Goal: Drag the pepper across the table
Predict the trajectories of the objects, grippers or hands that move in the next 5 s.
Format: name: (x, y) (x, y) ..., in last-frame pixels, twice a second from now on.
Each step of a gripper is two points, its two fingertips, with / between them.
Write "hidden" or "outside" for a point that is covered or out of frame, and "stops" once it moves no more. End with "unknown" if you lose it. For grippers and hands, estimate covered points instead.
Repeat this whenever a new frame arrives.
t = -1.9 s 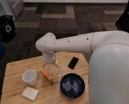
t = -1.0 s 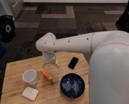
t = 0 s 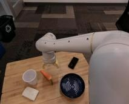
robot's right gripper: (46, 67)/(58, 66) (46, 67)/(58, 66) (46, 67)/(58, 66) (46, 67)/(58, 66) (48, 67)/(60, 65) (48, 68)/(59, 64) (49, 68)/(57, 59) (47, 68)/(55, 58) (48, 70)/(54, 59) (48, 70)/(53, 60) (45, 75)/(50, 64)

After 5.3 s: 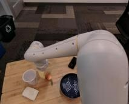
orange pepper: (47, 76) (47, 76) (46, 76) (45, 76) (44, 74) (45, 73) (45, 72) (45, 72) (45, 72) (46, 72) (46, 71)
robot's right gripper: (45, 77)/(50, 66) (47, 79)/(50, 68) (50, 80)/(53, 69) (50, 79)/(52, 68) (50, 75)/(51, 65) (51, 67)/(52, 58) (49, 63)/(50, 53) (44, 67)/(45, 57) (40, 74)/(41, 63) (42, 79)/(43, 68) (44, 81)/(45, 70)

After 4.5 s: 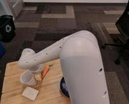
orange pepper: (46, 72) (46, 71) (47, 67) (49, 61) (51, 56) (52, 55) stops
robot's right gripper: (42, 79)/(43, 68) (44, 81)/(45, 70) (45, 78)/(46, 67) (49, 68)/(49, 57) (53, 61)/(54, 51) (53, 61)/(54, 51) (55, 59)/(55, 49) (55, 57)/(56, 48) (55, 56)/(55, 47) (54, 55)/(52, 47) (52, 56)/(50, 48)

